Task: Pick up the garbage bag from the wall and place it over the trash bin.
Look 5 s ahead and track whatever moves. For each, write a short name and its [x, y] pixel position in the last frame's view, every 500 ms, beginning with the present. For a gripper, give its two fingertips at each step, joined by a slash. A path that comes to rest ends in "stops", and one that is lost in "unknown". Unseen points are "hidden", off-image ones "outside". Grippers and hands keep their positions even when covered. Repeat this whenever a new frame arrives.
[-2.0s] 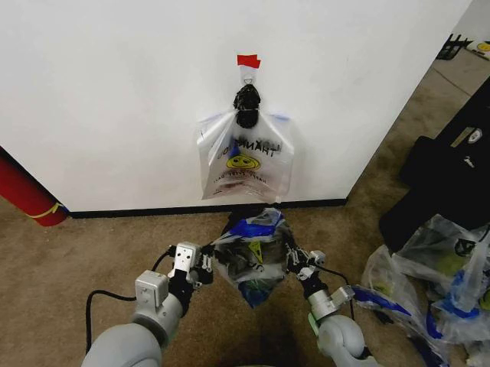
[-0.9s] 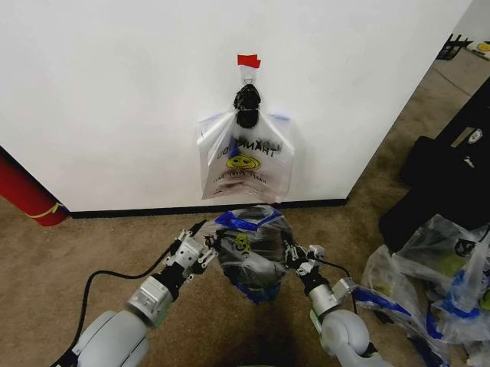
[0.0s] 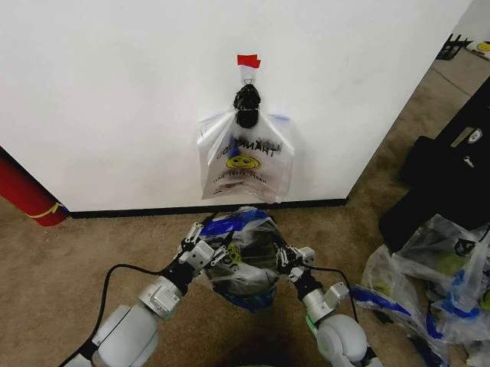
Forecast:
clear plastic bag with blue handles: [243, 258] [242, 261] [242, 261] [242, 261] [250, 252] [261, 242] [258, 242] [254, 242] [250, 241] [247, 240] [244, 238]
red trash bin with black rim: [243, 252] [242, 255] [242, 254] [242, 253] [252, 247] [262, 240] [259, 239] [256, 238] [253, 238] [249, 237] [246, 235]
robot's left gripper: [216, 214]/[232, 229] [223, 221]/[225, 222] [205, 223]/[205, 223] [204, 221]/[204, 221] [168, 220]/[182, 225] [199, 250]/[230, 254] [222, 264]/[246, 267] [233, 266]/[242, 268] [217, 273]/[217, 273] [201, 260]/[201, 260] [190, 259]/[203, 264]
robot's right gripper: [273, 235]/[273, 235] [271, 239]/[270, 239] [274, 238]/[274, 238] [275, 235]/[275, 235] [281, 240]/[281, 240] [294, 239]/[294, 239] [290, 237]/[290, 237] [290, 236]/[290, 236] [292, 233]/[292, 233] [281, 236]/[281, 236] [279, 231]/[279, 231]

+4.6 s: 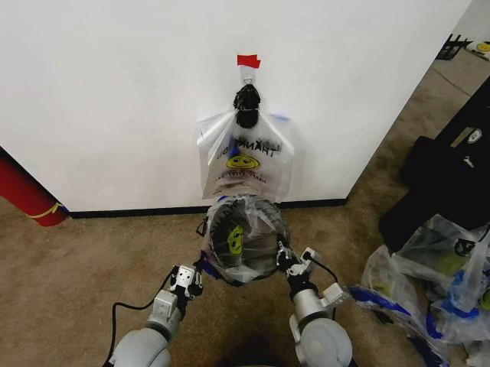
clear plastic bag with blue handles: [246, 240] [244, 237] [241, 234] [239, 234] [236, 235] [234, 237] [232, 240] [228, 245] [227, 247] [223, 242] [214, 250]
red trash bin with black rim: [248, 237] [245, 234] [242, 231] [239, 230] [237, 231] [236, 233] [233, 238] [230, 243] [229, 246] [224, 241] [215, 247]
robot's left gripper: [203, 260]/[203, 260] [189, 254]/[205, 260] [207, 227]/[224, 233] [231, 233]/[232, 234] [233, 227]/[234, 227] [239, 229]/[239, 229] [233, 226]/[233, 226] [226, 225]/[226, 226] [224, 226]/[224, 226] [236, 238]/[236, 238] [231, 247]/[231, 247]
robot's right gripper: [279, 236]/[279, 236] [279, 229]/[279, 229] [272, 227]/[272, 227] [269, 229]/[268, 229] [266, 227]/[266, 227] [266, 228]/[266, 228] [264, 233]/[264, 233] [261, 236]/[261, 236] [259, 236]/[259, 236] [255, 232]/[255, 232] [246, 232]/[246, 232]

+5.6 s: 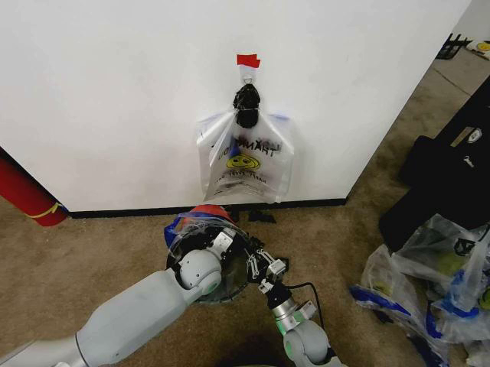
clear plastic bag with blue handles: [208, 256] [222, 244] [233, 248] [242, 259] [250, 270] [247, 274] [244, 266] [254, 251] [261, 239] [260, 237] [259, 235]
red trash bin with black rim: [210, 254] [223, 243] [230, 248] [239, 257] [248, 266] [241, 268] [237, 265] [251, 250] [261, 237] [260, 235] [259, 233]
robot's left gripper: [225, 238]/[225, 238] [238, 250]/[238, 250] [231, 240]/[243, 248] [209, 211]/[235, 229] [200, 217]/[226, 234] [190, 215]/[214, 230] [204, 214]/[229, 230] [184, 199]/[210, 215] [175, 218]/[203, 232] [198, 239]/[226, 251] [184, 238]/[210, 250]
robot's right gripper: [243, 238]/[243, 238] [253, 233]/[253, 233] [260, 237]/[260, 237] [271, 242]/[271, 242] [280, 249]/[280, 249] [275, 250]/[275, 251] [271, 247]/[271, 247] [272, 246]/[272, 246] [291, 237]/[291, 237] [294, 236]/[294, 236] [290, 237]/[290, 237]

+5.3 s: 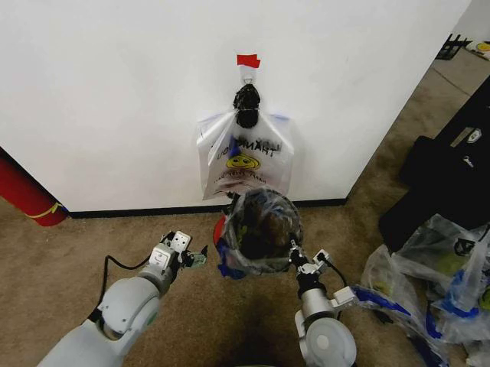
clear plastic bag with blue handles: [259, 234] [261, 235] [263, 236] [262, 236] [259, 235] [257, 235] [256, 230] [256, 231] [254, 247] [250, 254] [247, 254]
red trash bin with black rim: [258, 232] [259, 232] [260, 233] [258, 232] [256, 231] [255, 231] [256, 229] [258, 231] [256, 248] [251, 256] [248, 255]
robot's left gripper: [179, 233]/[206, 246] [200, 238]/[223, 253] [209, 241]/[229, 256] [219, 245]/[227, 251] [219, 252]/[219, 252] [216, 255]/[216, 255] [196, 244]/[210, 253] [185, 244]/[210, 259] [150, 233]/[180, 242] [155, 244]/[185, 253] [157, 246]/[187, 254]
robot's right gripper: [292, 235]/[292, 235] [290, 233]/[290, 233] [291, 233]/[291, 233] [290, 233]/[290, 233] [289, 232]/[289, 232] [288, 232]/[288, 232] [289, 231]/[289, 230] [290, 230]/[290, 230] [289, 244]/[288, 244] [282, 250]/[282, 250] [282, 250]/[279, 249]

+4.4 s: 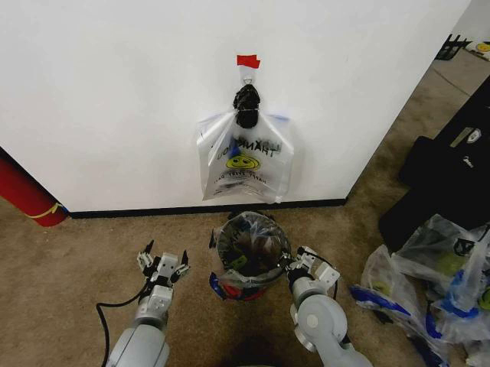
clear plastic bag with blue handles: [250, 255] [247, 254] [244, 253] stops
robot's left gripper: [153, 241]/[183, 250] [157, 245]/[187, 254] [157, 248]/[187, 256] [156, 249]/[187, 258] [185, 229]/[218, 238] [234, 247]/[263, 266] [240, 252]/[266, 272] [240, 256]/[265, 276] [239, 257]/[264, 276] [235, 252]/[260, 273] [203, 223]/[236, 238]
robot's right gripper: [283, 250]/[282, 250] [281, 250]/[281, 250] [284, 253]/[274, 246] [289, 254]/[269, 241] [290, 256]/[270, 243] [287, 255]/[267, 242] [288, 256]/[268, 243] [292, 256]/[271, 242] [292, 253]/[272, 240] [292, 251]/[271, 238] [288, 220]/[265, 225]

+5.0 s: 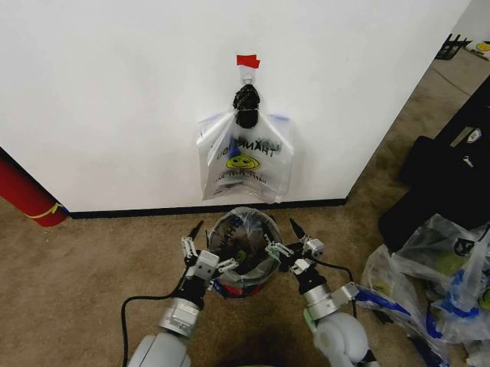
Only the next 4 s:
robot's left gripper: [203, 223]/[236, 238] [195, 225]/[229, 239] [188, 217]/[223, 228] [191, 220]/[226, 230] [191, 220]/[225, 230] [192, 221]/[226, 231] [191, 223]/[225, 234] [188, 219]/[223, 230] [179, 211]/[216, 220]
robot's right gripper: [288, 220]/[265, 225] [334, 206]/[311, 209] [321, 225]/[308, 250] [300, 244]/[291, 267] [282, 253]/[278, 263] [284, 256]/[284, 256] [277, 261]/[277, 261] [281, 259]/[281, 259] [305, 232]/[295, 241]

